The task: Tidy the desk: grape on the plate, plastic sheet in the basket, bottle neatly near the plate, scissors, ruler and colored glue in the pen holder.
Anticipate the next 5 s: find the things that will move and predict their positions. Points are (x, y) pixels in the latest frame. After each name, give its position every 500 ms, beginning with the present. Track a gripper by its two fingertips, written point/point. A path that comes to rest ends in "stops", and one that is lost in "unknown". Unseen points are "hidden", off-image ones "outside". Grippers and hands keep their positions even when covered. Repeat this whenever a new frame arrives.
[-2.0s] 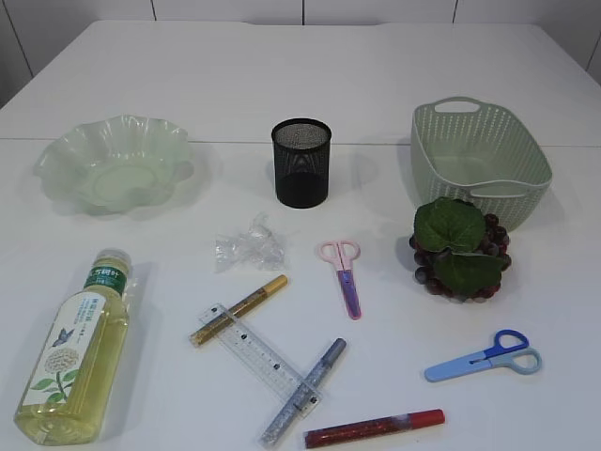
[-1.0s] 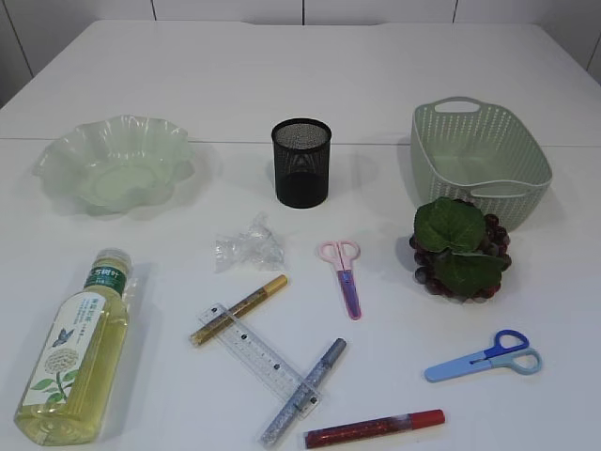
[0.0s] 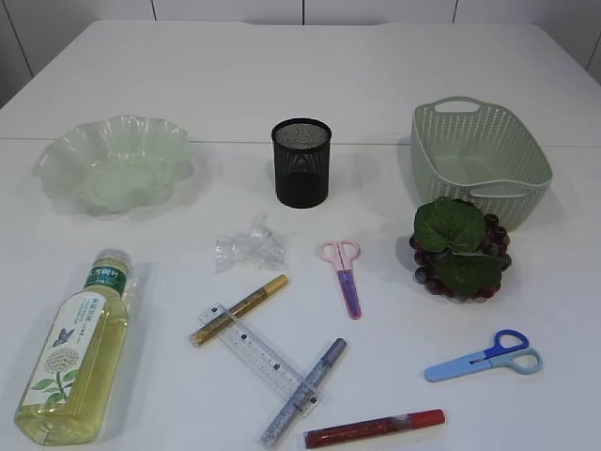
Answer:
bunch of purple grapes with leaves: (460, 250) (460, 250) (460, 250) (460, 250) (460, 250) (460, 250) (458, 250) (456, 251) (453, 251) (452, 254) (461, 270)
robot's right gripper: outside outside outside (533, 232)/(592, 237) (502, 233)/(556, 238) (467, 239)/(516, 247) (451, 230)/(497, 235) (445, 248)/(490, 253) (445, 249)/(484, 254) (455, 264)/(471, 266) (459, 290)/(475, 292)

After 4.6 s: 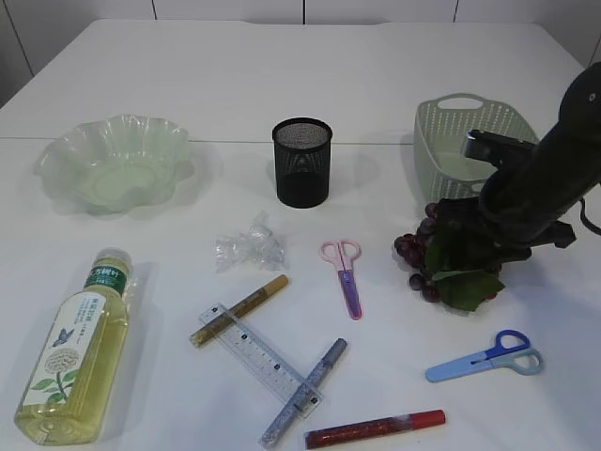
bunch of purple grapes with leaves: (452, 256) (465, 276) (475, 292) (472, 276) (465, 243) (462, 207) (458, 160) (448, 122) (432, 109) (416, 103) (400, 96)
robot's left gripper: outside outside outside outside outside outside outside (18, 173)/(49, 193) (97, 107)/(123, 133) (205, 127)/(231, 156) (283, 140)/(309, 169)
robot's right gripper: (455, 269)/(471, 272) (464, 286)/(479, 288) (484, 272)/(500, 273) (485, 245)/(501, 246) (478, 206)/(494, 209) (481, 166)/(496, 169) (479, 105)/(495, 111) (478, 57)/(494, 66) outside/(455, 10) outside outside

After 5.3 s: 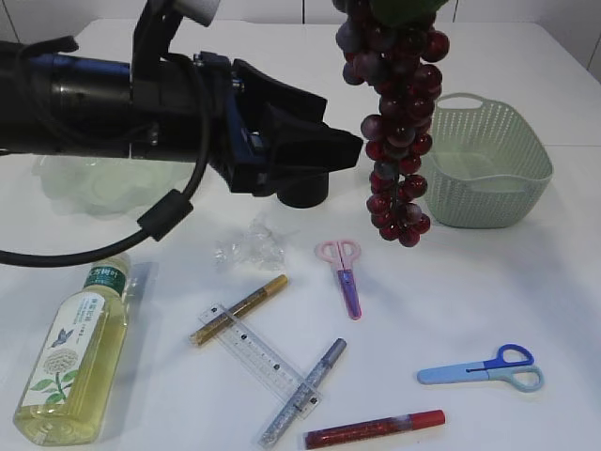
bunch of purple grapes with leaves: (395, 95) (382, 87) (382, 72) (393, 75) (398, 75) (394, 72) (381, 92) (331, 93) (263, 86) (177, 64) (121, 61)
robot's left gripper: (331, 111)/(360, 146) (378, 116)/(411, 152) (399, 87)/(434, 121) (416, 98)/(426, 108) (418, 99)/(426, 107) (411, 99)/(419, 107) (364, 85)/(372, 91) (309, 67)/(317, 72) (237, 67)/(247, 71) (135, 39)/(147, 42) (57, 24)/(69, 24)

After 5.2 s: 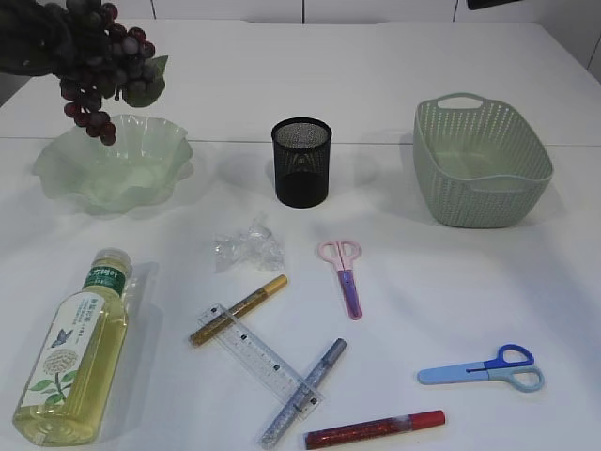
bunch of purple grapes with leaves: (107, 66) (115, 112) (116, 137) (127, 154) stops
robot's left gripper: (68, 49)/(79, 49) (86, 102)/(96, 102) (87, 125)/(101, 125) (78, 128)/(111, 126) (113, 71)/(140, 67) (191, 98)/(206, 95) (139, 135)/(158, 136) (21, 155)/(53, 153) outside outside outside
robot's right gripper: outside outside outside outside outside/(466, 8) outside/(465, 11) outside/(465, 11) outside/(432, 19) outside/(399, 29) (317, 67)/(363, 88) (278, 151)/(326, 136)

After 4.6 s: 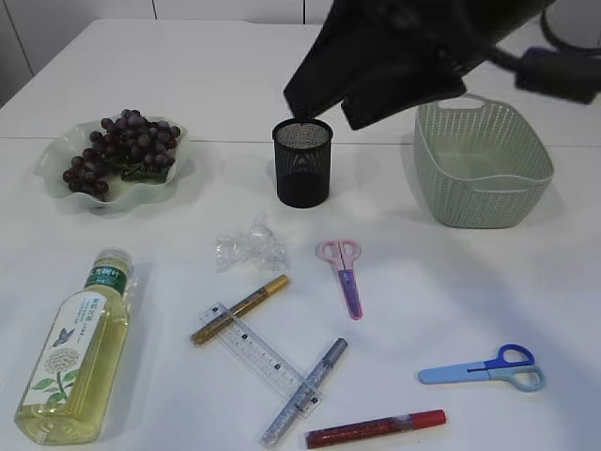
crumpled clear plastic sheet: (250, 246) (250, 246) (250, 246) (250, 246) (252, 245) (253, 244) (251, 244) (249, 243) (243, 243) (235, 209) (240, 166)
robot's right gripper: (297, 107)/(345, 116) (272, 159)/(319, 144) (271, 202)/(313, 185) (246, 206)/(286, 192) (244, 229)/(282, 215) (247, 245)/(283, 230) (241, 245)/(278, 231) (244, 246)/(274, 234) (259, 244)/(262, 243) (252, 217)/(253, 216) (244, 164)/(245, 164)

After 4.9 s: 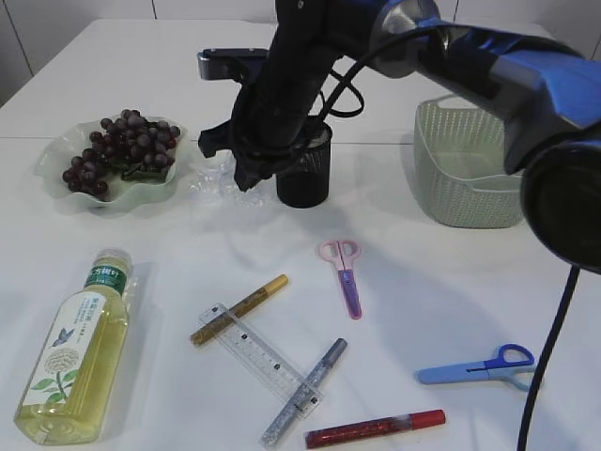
crumpled clear plastic sheet: (228, 183) (279, 110) (352, 48) (470, 28) (484, 26) (487, 35) (475, 105) (469, 160) (485, 150) stops
robot's right gripper: (244, 180)/(245, 180) (266, 103)/(267, 103) (389, 41)/(390, 41) (500, 29)/(501, 29) (510, 28)/(511, 28) (511, 28)/(512, 28) (499, 29)/(516, 28) (495, 30)/(522, 28) (496, 44)/(524, 43) (547, 50)/(579, 49) (556, 71)/(591, 78)

